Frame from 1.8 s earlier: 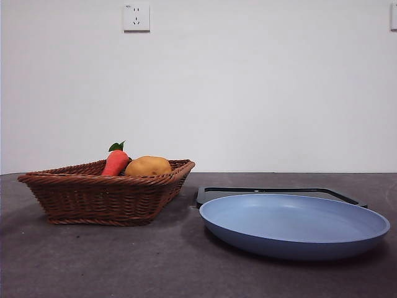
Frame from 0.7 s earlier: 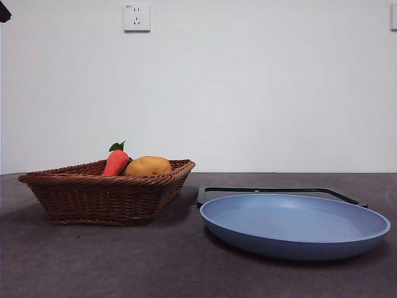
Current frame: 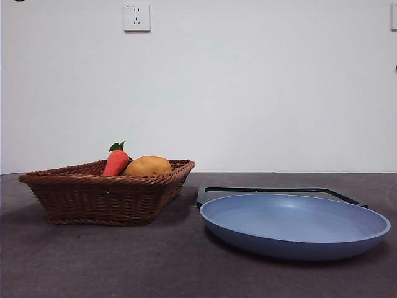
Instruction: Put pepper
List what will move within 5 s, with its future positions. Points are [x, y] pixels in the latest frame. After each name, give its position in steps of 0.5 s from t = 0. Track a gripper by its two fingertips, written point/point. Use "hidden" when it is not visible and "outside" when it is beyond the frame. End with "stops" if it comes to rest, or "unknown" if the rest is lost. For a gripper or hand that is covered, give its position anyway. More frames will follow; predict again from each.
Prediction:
blue plate: [295, 225] [295, 225] [295, 224] [294, 212] [315, 110] [322, 77] [322, 78] [319, 86] [304, 110] [272, 134] [250, 152]
green pepper: hidden hidden hidden hidden hidden hidden hidden hidden [131, 115] [190, 127] [236, 138]
left gripper: outside outside outside [18, 78]/[49, 46] [75, 152]/[107, 145] [92, 189]/[127, 190] [100, 200]/[124, 202] [104, 172]/[123, 176] [121, 117]/[138, 122] [180, 133]/[199, 137] [221, 142]/[243, 144]
right gripper: outside [349, 192]/[387, 203] [345, 217]/[359, 221] [354, 195]/[360, 199] [383, 100]/[387, 106] [393, 68]/[396, 76] [393, 68]/[396, 76] [391, 77]/[395, 84] [374, 102]/[380, 108] [341, 128]/[347, 133] [318, 148]/[324, 152]

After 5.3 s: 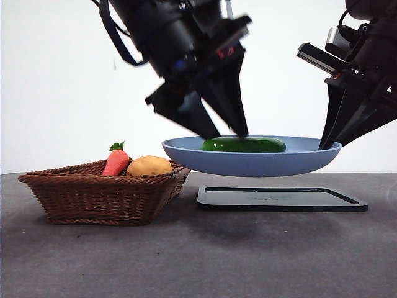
blue plate: [252, 155] [265, 141] [274, 167] [274, 189] stops
green pepper: [244, 146] [263, 135] [275, 162] [275, 186] stops
right gripper: [320, 150]/[326, 153] [329, 134]/[335, 138] [326, 160]/[331, 166] [323, 182]/[331, 185] [321, 138]/[341, 146] outside outside outside outside outside outside

